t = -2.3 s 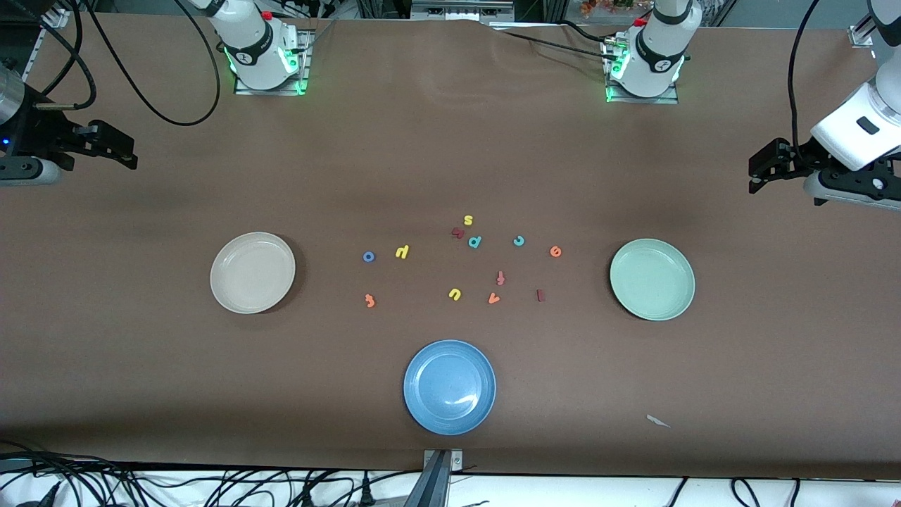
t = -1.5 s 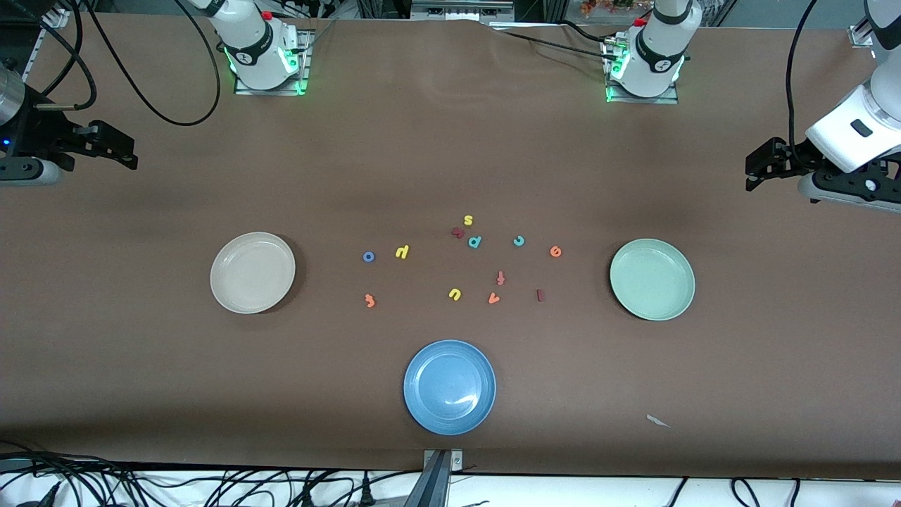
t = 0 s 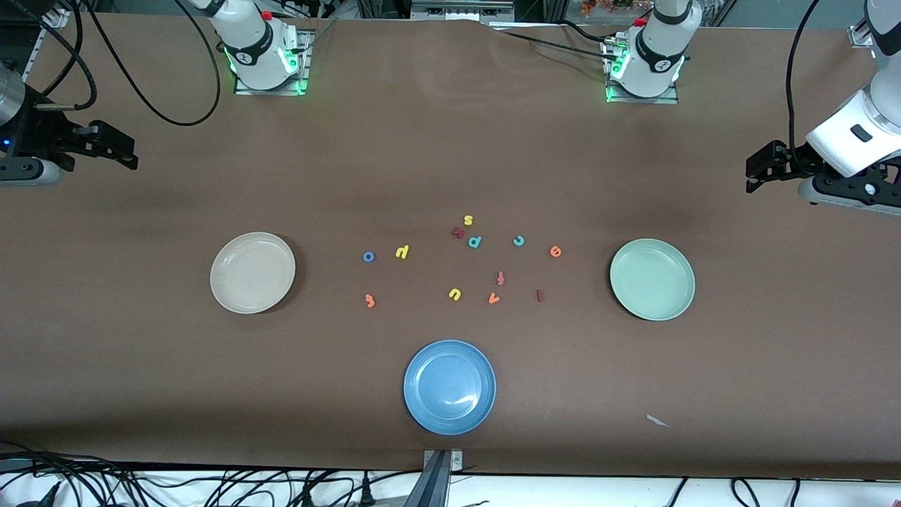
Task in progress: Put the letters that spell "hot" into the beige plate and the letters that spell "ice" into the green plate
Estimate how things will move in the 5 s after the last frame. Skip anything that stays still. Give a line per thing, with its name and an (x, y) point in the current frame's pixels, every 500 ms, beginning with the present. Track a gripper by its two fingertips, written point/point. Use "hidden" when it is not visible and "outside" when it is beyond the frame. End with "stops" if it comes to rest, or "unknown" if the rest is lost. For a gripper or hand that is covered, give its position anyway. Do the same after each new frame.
robot's left gripper: (750, 188)/(808, 198) (749, 189)/(808, 199) (748, 190)/(806, 201) (760, 195)/(818, 204) (773, 197)/(831, 204) (774, 196)/(831, 202) (769, 195)/(827, 203) (771, 195)/(829, 203) (770, 195)/(828, 203) (761, 195)/(817, 203) (757, 195)/(813, 204)

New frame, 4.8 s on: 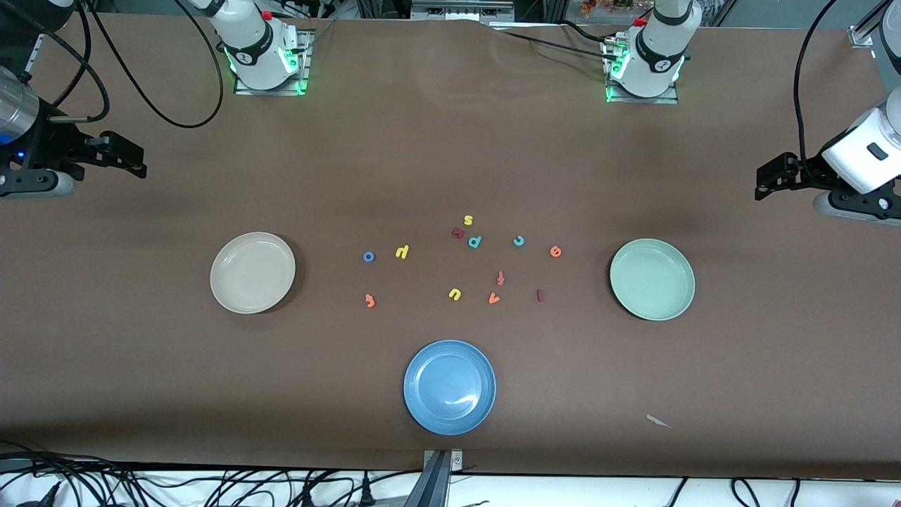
robot's left gripper: (758, 195)/(815, 204) (754, 197)/(810, 206) (713, 210)/(767, 224) (642, 257)/(689, 273) (560, 287)/(602, 297) (534, 296)/(573, 302) (539, 300)/(571, 304) (540, 302)/(563, 305) (534, 299)/(558, 302) (524, 290)/(543, 293) (537, 295)/(541, 295)
robot's right gripper: (85, 175)/(142, 173) (86, 178)/(143, 176) (88, 179)/(144, 177) (90, 181)/(146, 179) (130, 194)/(183, 195) (200, 208)/(248, 215) (278, 222)/(321, 233) (328, 231)/(366, 245) (355, 239)/(389, 254) (381, 245)/(414, 259) (383, 247)/(413, 260)

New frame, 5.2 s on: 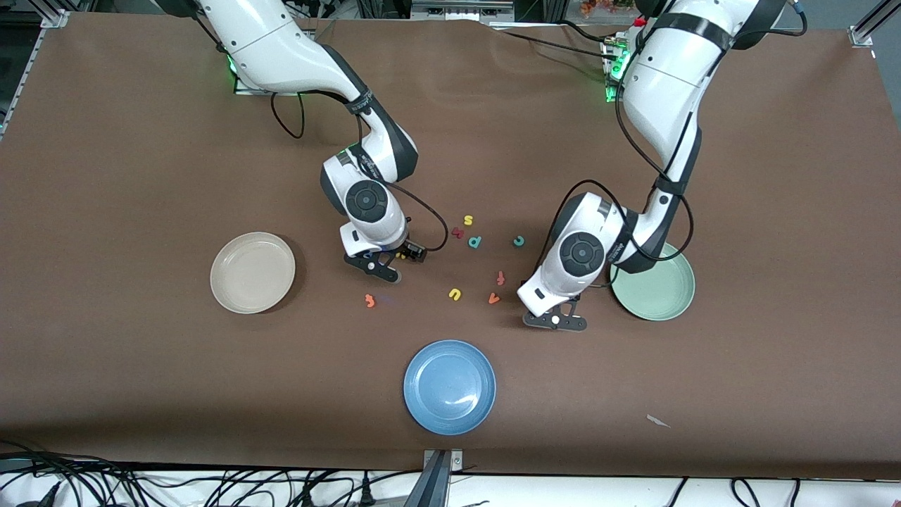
robot's left gripper: (540, 297)/(544, 297) (577, 283)/(582, 284) (625, 282)/(630, 283) (626, 281)/(630, 282) (626, 285)/(630, 286) (618, 284)/(635, 288) (584, 262)/(621, 277) (554, 242)/(590, 257) (543, 249)/(574, 261) (543, 250)/(568, 260) (551, 249)/(560, 253)
robot's right gripper: (386, 246)/(413, 258) (393, 249)/(413, 258) (397, 252)/(409, 257) (398, 253)/(407, 257) (386, 258)/(396, 262) (349, 260)/(359, 264) (295, 268)/(306, 269) (257, 271)/(268, 271) (250, 271)/(267, 270) (253, 264)/(290, 267) (306, 254)/(342, 260)

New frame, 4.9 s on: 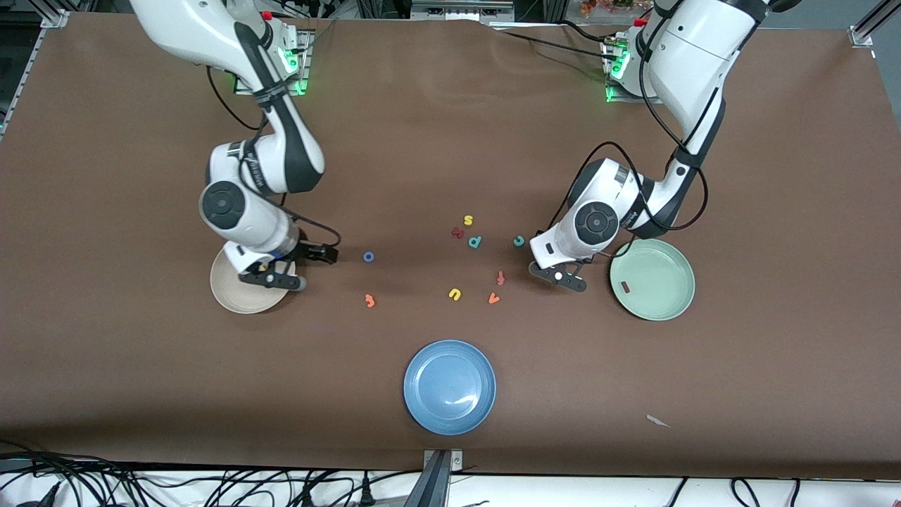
robot's left gripper: (548, 249)/(563, 255) (552, 251)/(562, 255) (572, 256)/(582, 260) (628, 270)/(639, 275) (640, 267)/(652, 273) (624, 264)/(659, 281) (550, 240)/(583, 261) (501, 230)/(529, 248) (506, 230)/(530, 247) (513, 235)/(528, 244) (523, 246)/(531, 251)
robot's right gripper: (293, 256)/(330, 261) (333, 255)/(368, 262) (350, 258)/(382, 264) (356, 258)/(383, 264) (359, 260)/(378, 264) (360, 260)/(376, 263) (360, 259)/(373, 262) (361, 260)/(371, 262) (361, 258)/(371, 261) (318, 269)/(330, 270) (268, 269)/(280, 269)

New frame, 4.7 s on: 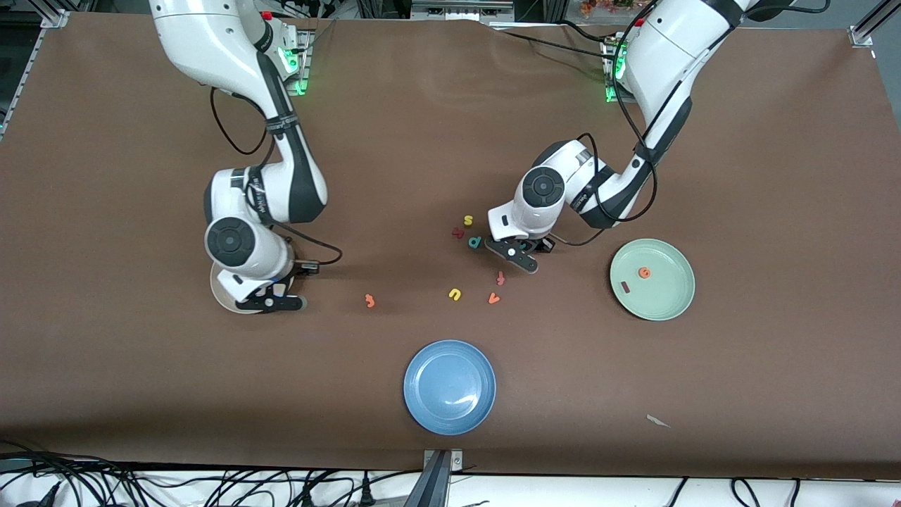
robot's left gripper: (518, 240)/(526, 245) (553, 248)/(561, 253) (623, 265)/(633, 269) (644, 286)/(654, 289) (643, 293)/(664, 300) (635, 289)/(675, 304) (635, 277)/(677, 294) (646, 279)/(691, 295) (661, 267)/(708, 280) (685, 243)/(737, 255) (727, 218)/(786, 225)
robot's right gripper: (290, 272)/(302, 273) (261, 264)/(273, 264) (254, 259)/(270, 258) (255, 261)/(294, 260) (291, 275)/(329, 270) (321, 287)/(359, 281) (338, 292)/(375, 285) (342, 297)/(378, 289) (347, 301)/(379, 294) (353, 302)/(376, 296) (356, 303)/(375, 299)

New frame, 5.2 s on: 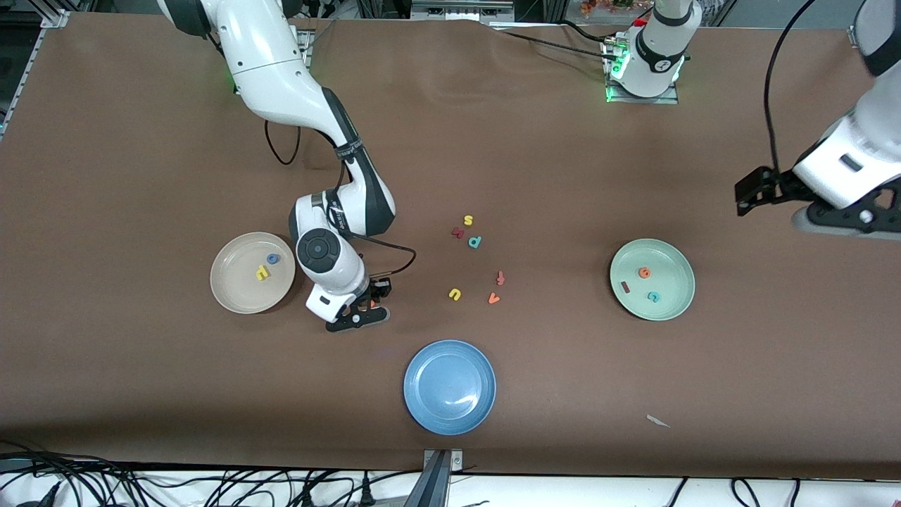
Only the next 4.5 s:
orange letter t: (370, 300) (361, 303) (351, 306) hidden hidden (275, 276) stops
robot's left gripper: (741, 209)/(801, 215) (753, 180)/(816, 190) (758, 171)/(821, 180) (750, 171)/(812, 180) (750, 171)/(812, 180) (748, 171)/(811, 180) (745, 170)/(807, 180) stops
robot's right gripper: (359, 304)/(376, 300) (364, 303)/(373, 301) (362, 302)/(369, 300) (315, 292)/(323, 290) (266, 274)/(273, 272) (255, 274)/(273, 270) (248, 271)/(287, 266) (257, 262)/(298, 260) (258, 260)/(300, 256) (192, 239)/(236, 238)

